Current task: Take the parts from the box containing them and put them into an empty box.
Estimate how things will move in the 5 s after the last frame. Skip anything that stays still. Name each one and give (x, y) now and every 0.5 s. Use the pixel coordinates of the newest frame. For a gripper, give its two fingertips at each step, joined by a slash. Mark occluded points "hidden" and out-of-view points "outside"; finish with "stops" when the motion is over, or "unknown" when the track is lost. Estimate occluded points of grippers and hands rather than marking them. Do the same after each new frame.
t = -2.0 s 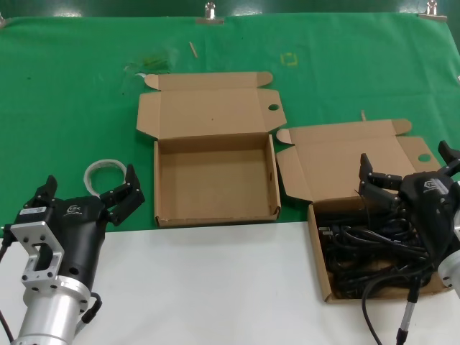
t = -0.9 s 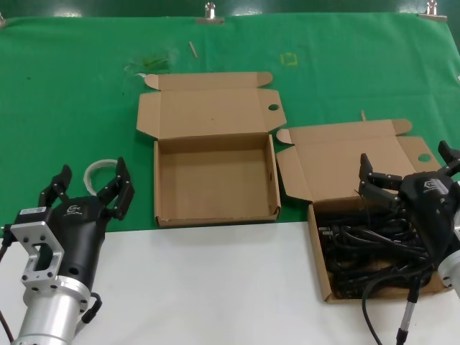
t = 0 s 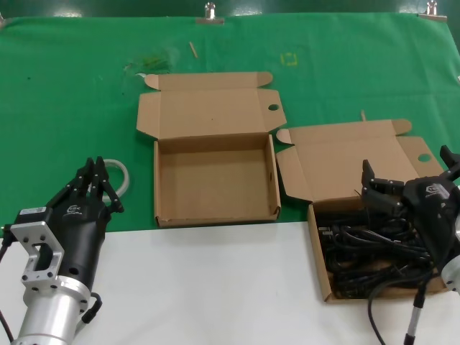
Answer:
robot's right gripper: (366, 164)/(441, 150) (370, 163)/(438, 129) (375, 183)/(423, 124) (402, 265)/(410, 189) (440, 286)/(426, 211) (442, 289)/(426, 217) (444, 282)/(428, 215) (437, 277)/(424, 219) (427, 262)/(420, 230) (421, 257)/(417, 239) (422, 245)/(417, 227)

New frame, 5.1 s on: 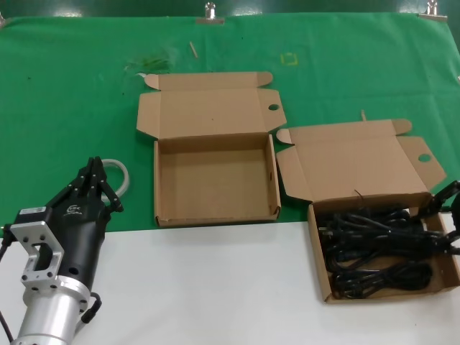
bundled black power cord: (388, 232) (362, 202) (313, 192) (266, 183) (229, 181) (224, 180) (225, 187) (224, 189) stops
robot's right gripper: (421, 240)/(417, 222) (395, 210)/(392, 192) (350, 192)/(347, 174) (299, 191)/(295, 174) (262, 188)/(259, 171) (254, 188)/(251, 171) (255, 196)/(252, 180) (253, 191)/(250, 172) (251, 185)/(246, 154) (251, 183)/(254, 127) (254, 182)/(265, 112)

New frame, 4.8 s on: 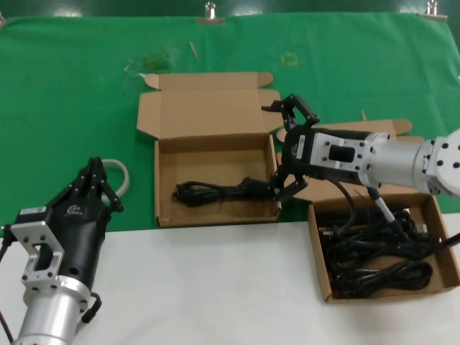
robot's left gripper: (91, 160)/(97, 159) (91, 160)/(98, 159) (83, 162)/(105, 159) (72, 166)/(115, 160) (58, 173)/(126, 164) (53, 176)/(129, 165) stops
robot's right gripper: (253, 180)/(264, 114) (254, 182)/(265, 112) (246, 174)/(270, 106) (250, 161)/(291, 100) (270, 151)/(327, 103) (306, 147)/(374, 115) (353, 152)/(427, 138) (360, 154)/(435, 142) stops

